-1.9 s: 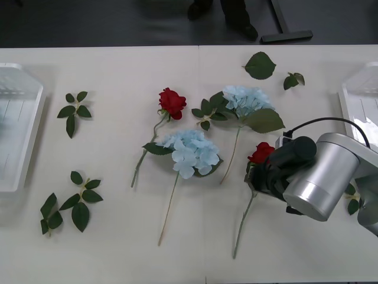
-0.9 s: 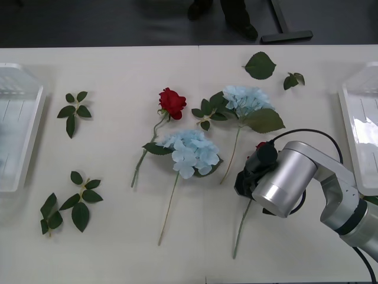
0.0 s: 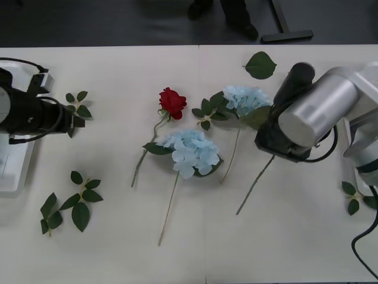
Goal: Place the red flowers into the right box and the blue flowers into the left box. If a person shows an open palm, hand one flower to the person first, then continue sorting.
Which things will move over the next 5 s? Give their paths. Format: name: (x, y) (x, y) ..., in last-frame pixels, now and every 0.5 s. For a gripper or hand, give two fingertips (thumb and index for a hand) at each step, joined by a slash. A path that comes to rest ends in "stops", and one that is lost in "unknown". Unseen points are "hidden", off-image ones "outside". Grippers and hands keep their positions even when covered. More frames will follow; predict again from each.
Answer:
red rose: (272, 159) (360, 99) hidden (377, 127) stops
red rose: (157, 134) (157, 134) (157, 134) (157, 134) (157, 134) (157, 134) (162, 134) (165, 135) (165, 134) (162, 136) (150, 125)
blue hydrangea: (244, 127) (244, 127) (244, 127) (244, 127) (244, 127) (244, 127) (244, 127) (244, 127) (244, 127) (241, 126) (252, 124)
robot's left gripper: (83, 123)/(52, 125) (144, 124)/(114, 117) (172, 126)/(144, 113) (173, 132)/(148, 119) (181, 134)/(155, 124) (181, 133)/(157, 124) (168, 129)/(167, 128) (167, 125)/(167, 125) (169, 126)/(162, 122) (165, 125)/(165, 125) (150, 117)/(150, 117)
robot's right gripper: (274, 149)/(275, 149) outside outside outside (360, 122)/outside (307, 106)/(342, 110) (243, 128)/(277, 133) (219, 131)/(249, 140) (214, 128)/(243, 138) (226, 133)/(234, 135) (238, 137)/(238, 138)

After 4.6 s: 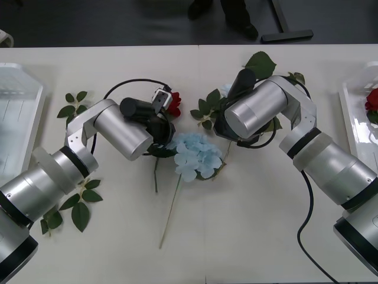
red rose: (161, 136) (147, 122) (166, 94) (215, 76) (237, 71) stops
blue hydrangea: (240, 125) (255, 124) (298, 106) (293, 131) (289, 140) stops
green leaf sprig: (209, 110) (215, 114) stops
human hand: outside outside outside outside outside outside outside outside outside (166, 35)/(181, 63) (158, 57)/(178, 82)
robot's left gripper: (163, 127)/(163, 127) (149, 109)/(149, 109) (162, 85)/(162, 85) (220, 55)/(219, 55) (239, 56)/(238, 56) (239, 55)/(239, 55) (239, 55)/(239, 55) (239, 55)/(239, 55) (239, 55)/(239, 55) (239, 55)/(239, 55) (254, 56)/(226, 54)
robot's right gripper: (229, 134)/(232, 135) (246, 133)/(246, 133) (304, 112)/(304, 112) (286, 146)/(286, 146) (281, 149)/(299, 151) (299, 139)/(316, 138) (297, 135)/(298, 135) (256, 136)/(256, 134) (242, 147)/(243, 146) stops

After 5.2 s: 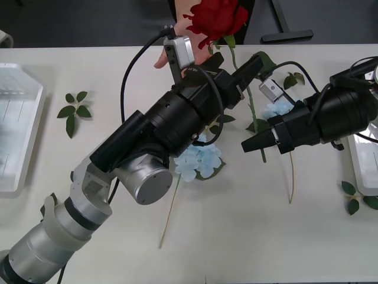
red rose: (238, 69) (256, 41) (308, 12) hidden hidden hidden (206, 4) (227, 3) hidden hidden hidden
blue hydrangea: (183, 180) (183, 180) (183, 180) (183, 180) (183, 180) (183, 180) (183, 180) (183, 180) (183, 179) (183, 178) (161, 166)
human hand: (155, 66)/(177, 90) (155, 67)/(177, 91) (153, 66)/(174, 86) outside outside outside (209, 2)/(207, 8) (226, 1)/(223, 5) outside outside outside
robot's left gripper: (258, 57)/(223, 54) (258, 57)/(223, 54) (258, 57)/(223, 54) (242, 69)/(208, 65) (193, 134)/(161, 130) (174, 175)/(140, 164) (174, 193)/(144, 179) (186, 189)/(157, 176) (187, 188)/(168, 179) (177, 182)/(177, 182) (162, 174)/(162, 174)
robot's right gripper: (242, 147)/(242, 147) (249, 119)/(249, 119) (282, 48)/(282, 49) outside outside outside (230, 35)/(246, 21) (251, 94)/(271, 90) (273, 132)/(300, 129) (284, 150)/(313, 145) (269, 150)/(293, 147)

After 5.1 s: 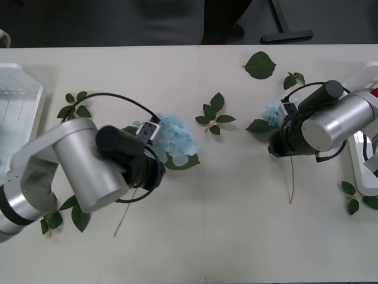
blue hydrangea: (156, 163) (50, 123) (1, 98) (3, 113) (4, 128) (5, 131) stops
blue hydrangea: (289, 141) (281, 143) (253, 117) (217, 88) (182, 59) (172, 53) (170, 53) (169, 53) (169, 52) (168, 51) (166, 49)
robot's left gripper: (148, 168)/(148, 168) (37, 133)/(37, 133) outside outside outside outside (73, 110)/(47, 116) (155, 143)/(133, 143) (193, 140)/(171, 131) (187, 134)/(187, 134) (184, 131)/(184, 131)
robot's right gripper: (271, 149)/(290, 147) (280, 148)/(281, 148) (249, 125)/(249, 125) (204, 82)/(205, 82) (177, 71)/(177, 70) (170, 70)/(171, 70) (169, 70)/(169, 70) (168, 69)/(168, 69) (168, 69)/(168, 69) (167, 68)/(167, 68) (162, 62)/(171, 62)

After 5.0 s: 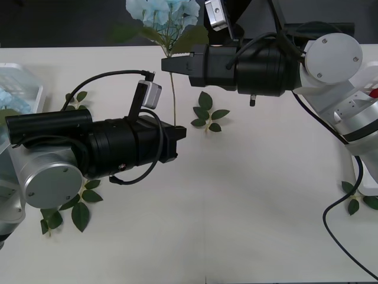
blue hydrangea: (166, 49) (100, 36) (1, 41) hidden hidden hidden hidden hidden hidden hidden hidden
robot's left gripper: (184, 131)/(184, 131) (126, 111)/(126, 111) outside outside outside outside (0, 152)/outside (71, 164)/(51, 148) (102, 196)/(96, 153) (97, 199)/(96, 162) (104, 172)/(107, 142)
robot's right gripper: (162, 62)/(171, 62) (168, 66)/(187, 65) (237, 111)/(244, 92) (286, 120)/(283, 87) (291, 125)/(290, 93) stops

